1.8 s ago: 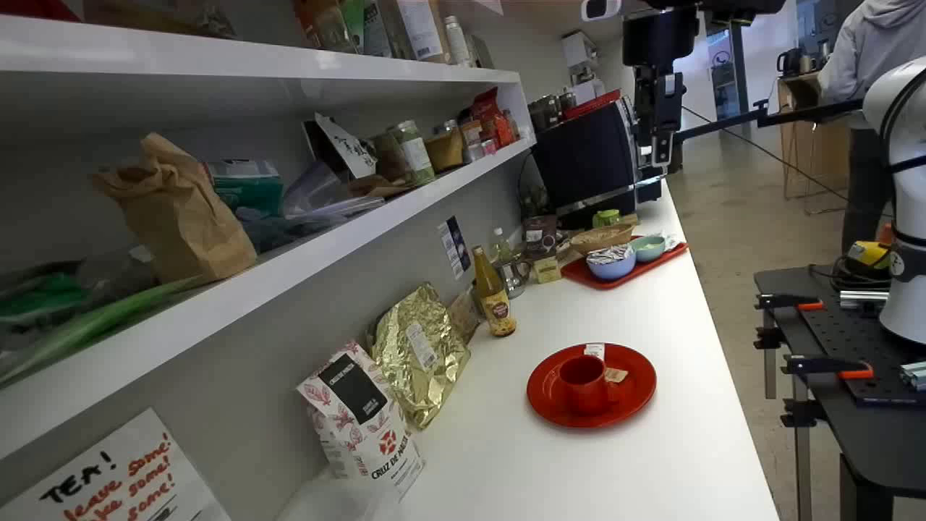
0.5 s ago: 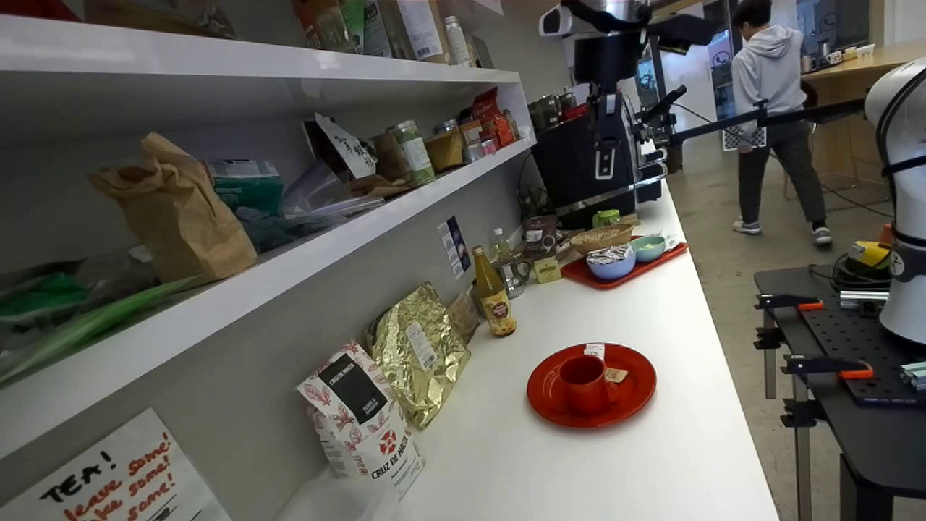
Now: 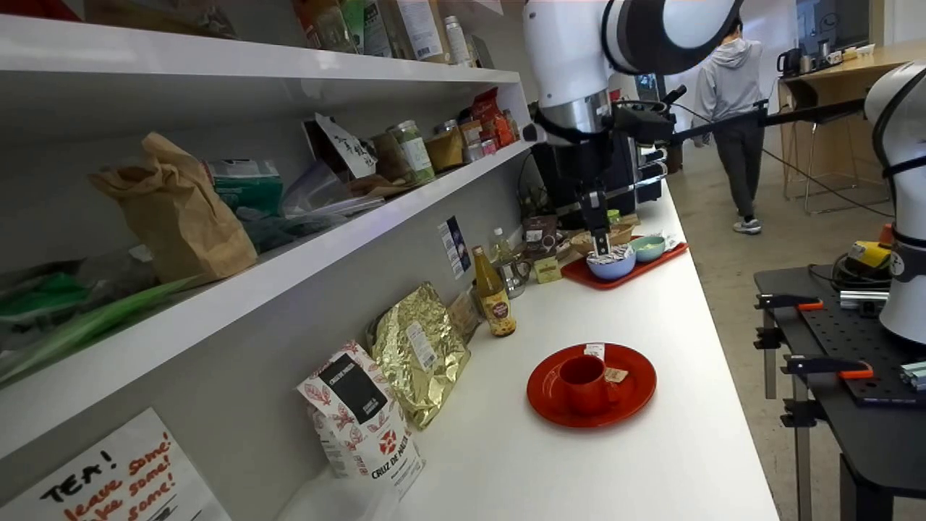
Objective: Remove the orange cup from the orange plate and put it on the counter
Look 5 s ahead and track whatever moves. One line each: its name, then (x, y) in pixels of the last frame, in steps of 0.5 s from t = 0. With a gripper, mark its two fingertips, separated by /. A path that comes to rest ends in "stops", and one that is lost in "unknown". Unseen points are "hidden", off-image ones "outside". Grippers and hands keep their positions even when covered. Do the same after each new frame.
gripper: (593, 228)/(600, 253) (611, 269)/(616, 296) (592, 276)/(587, 302) (569, 279)/(560, 307) (592, 316)/(588, 348) (594, 313)/(588, 344) (588, 322)/(581, 353) (598, 341)/(591, 373) (594, 346)/(585, 377) (596, 362)/(592, 380) (590, 370)/(589, 372)

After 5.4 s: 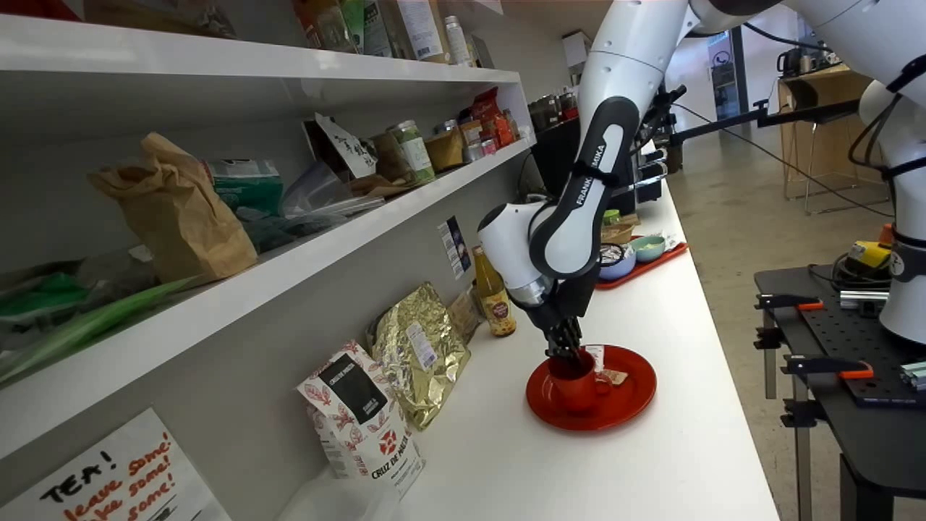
orange cup: (576, 381) (541, 356) (548, 394) (558, 437) (585, 465) (606, 483) (601, 488) (604, 502) (603, 510) stops
gripper: (581, 363)/(580, 365) (545, 336)/(544, 338) (529, 356)/(529, 359) (548, 405)/(549, 408) (574, 432)/(575, 435) (595, 451)/(596, 455) (590, 455)/(591, 458) (597, 469)/(598, 473) (597, 478)/(598, 482) stops

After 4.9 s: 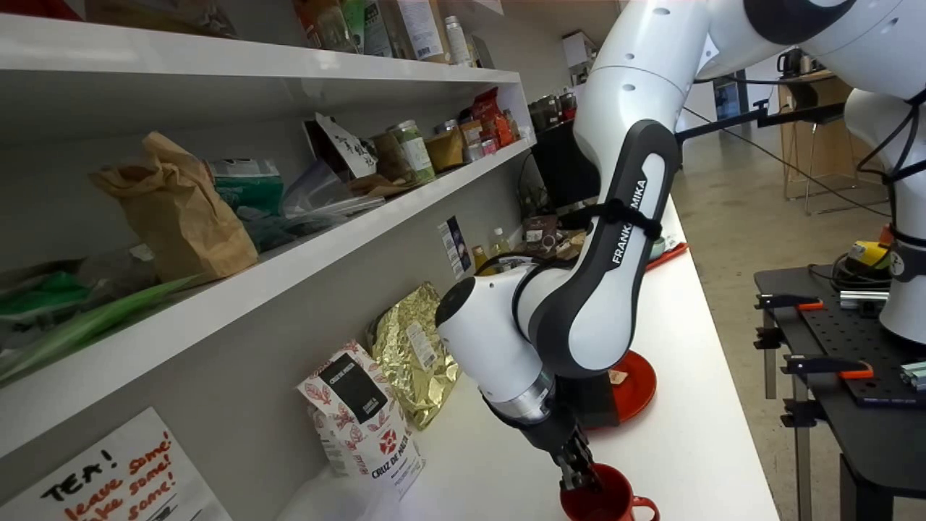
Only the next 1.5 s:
gripper: (596, 477)/(597, 484) (582, 455)/(587, 493) (558, 416)/(560, 467) (557, 408)/(559, 457)

